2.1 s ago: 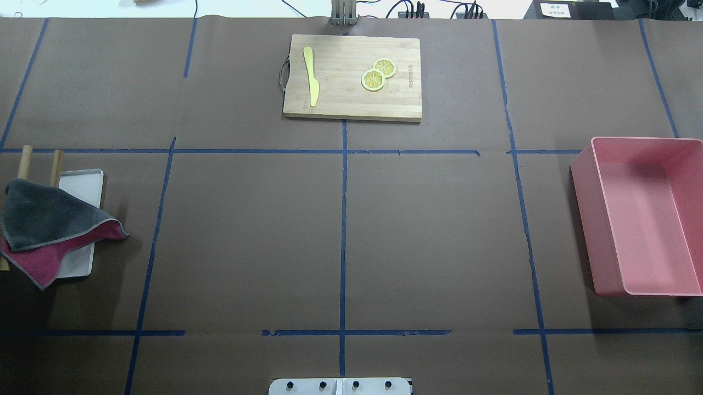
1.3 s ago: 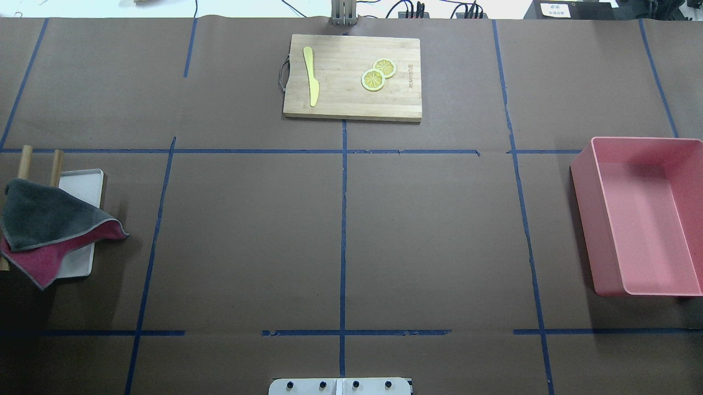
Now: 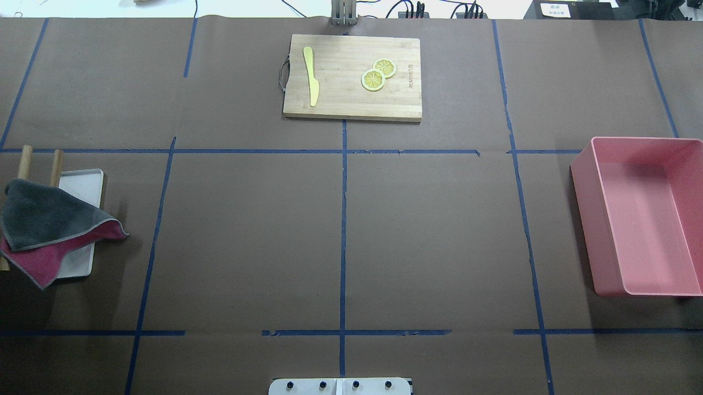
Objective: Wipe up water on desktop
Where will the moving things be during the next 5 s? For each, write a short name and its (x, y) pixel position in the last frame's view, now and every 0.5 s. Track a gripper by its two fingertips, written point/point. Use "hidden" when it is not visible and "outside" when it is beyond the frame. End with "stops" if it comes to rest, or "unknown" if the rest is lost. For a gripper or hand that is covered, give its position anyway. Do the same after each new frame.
pink and grey towel: (55, 228) (55, 228) (55, 228) (55, 228) (55, 228) (55, 228) (55, 228) (55, 228) (55, 228) (49, 223) (41, 217)
robot's left gripper: outside outside outside outside/(16, 198) outside/(22, 202) outside/(21, 203) outside/(21, 204) outside/(24, 208) (7, 213)/(17, 211) (6, 213)/(12, 212) outside

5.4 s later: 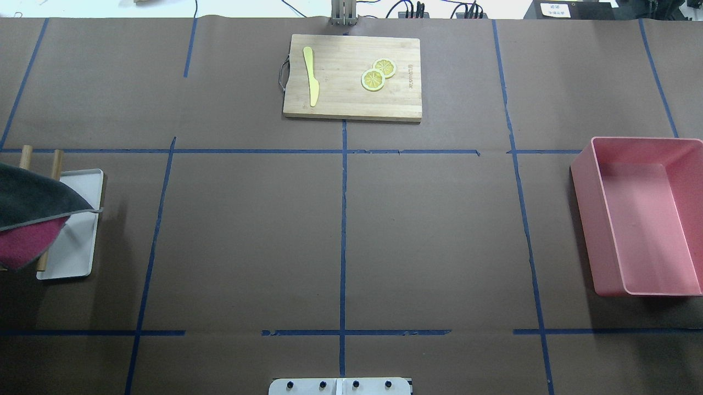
pink and grey towel: (35, 213) (29, 168) (83, 137) (172, 138) (244, 150) (285, 156) (309, 157) (332, 164) (344, 192) (349, 210) (350, 210)
robot's left gripper: outside outside (40, 92)/(41, 90) (153, 101)/(154, 99) (227, 118)/(227, 116) (285, 116)/(285, 114) (298, 111)/(298, 109) (320, 128)/(321, 126) (340, 160)/(341, 158) (352, 183)/(352, 181) (352, 183)/(352, 182)
robot's right gripper: (685, 125)/outside (608, 128)/(649, 131) (542, 125)/(581, 124) (457, 132)/(498, 122) (411, 157)/(453, 137) (376, 176)/(418, 149) (359, 203)/(400, 174) (346, 219)/(387, 189) (342, 220)/(383, 190) stops

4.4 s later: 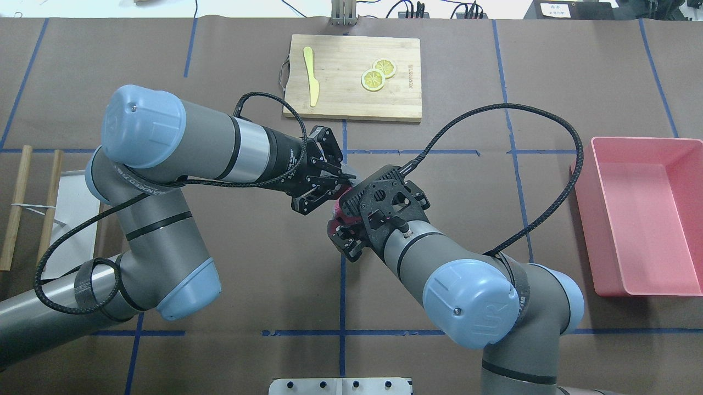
pink and grey towel: (349, 210) (350, 210) (352, 209) (354, 208) (352, 206) (349, 202) (350, 200) (356, 197) (390, 192) (435, 192) (473, 204)
robot's left gripper: (350, 181)/(351, 179) (352, 184)/(352, 182) (351, 183)/(352, 181) (351, 183)/(351, 181) (346, 196)/(354, 169) (336, 203)/(351, 151) (307, 178)/(323, 125) (214, 126)/(236, 73) (118, 91)/(145, 47) (39, 86)/(72, 55) outside
robot's right gripper: (342, 220)/(383, 190) (343, 219)/(381, 191) (353, 208)/(366, 198) (358, 204)/(360, 202) (357, 204)/(360, 202) (357, 203)/(360, 202) (360, 201)/(362, 199) (366, 198)/(369, 197) (395, 191)/(397, 190) (458, 181)/(461, 179) (505, 184)/(508, 182)

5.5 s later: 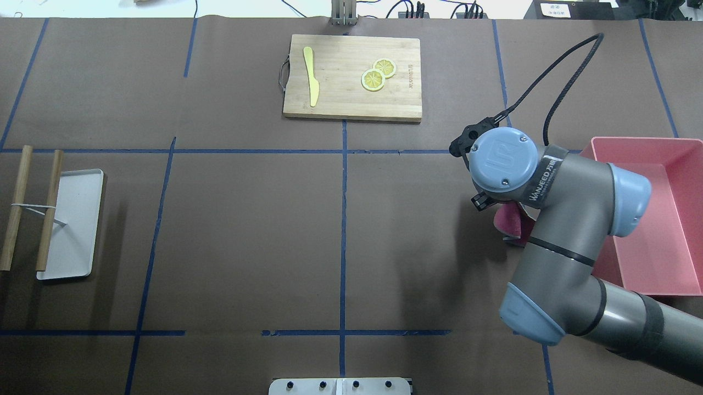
pink and grey towel: (512, 217) (481, 247) (450, 277) (427, 282) (441, 252) (464, 219) (477, 201) (463, 212) (431, 253) (414, 276) (418, 261)
robot's right gripper: (505, 192)/(507, 191) (476, 223)/(478, 222) (437, 254)/(439, 254) (409, 262)/(412, 262) (433, 224)/(435, 224) (464, 191)/(466, 190) (484, 175)/(486, 175) (463, 197)/(465, 196) (424, 244)/(426, 244) (395, 276)/(398, 275) (412, 237)/(414, 237)

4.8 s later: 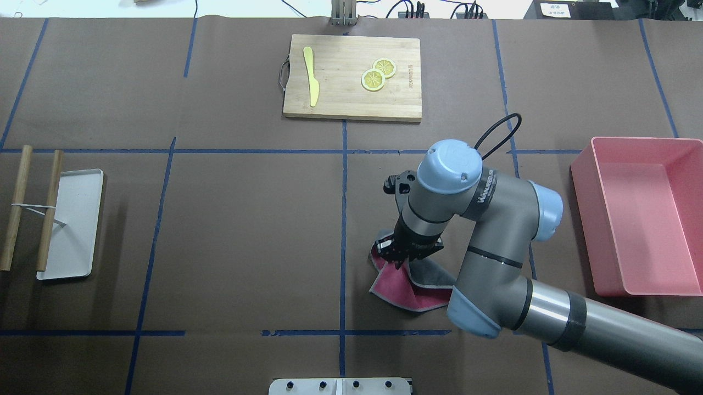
pink and grey towel: (411, 276) (431, 235) (451, 194) (504, 168) (605, 152) (674, 163) (696, 166) (672, 193) (649, 215) stops
robot's right gripper: (401, 256)/(404, 256) (434, 206)/(437, 206) (469, 154)/(472, 155) (533, 132)/(536, 132) (610, 134)/(613, 134) outside outside outside outside outside outside

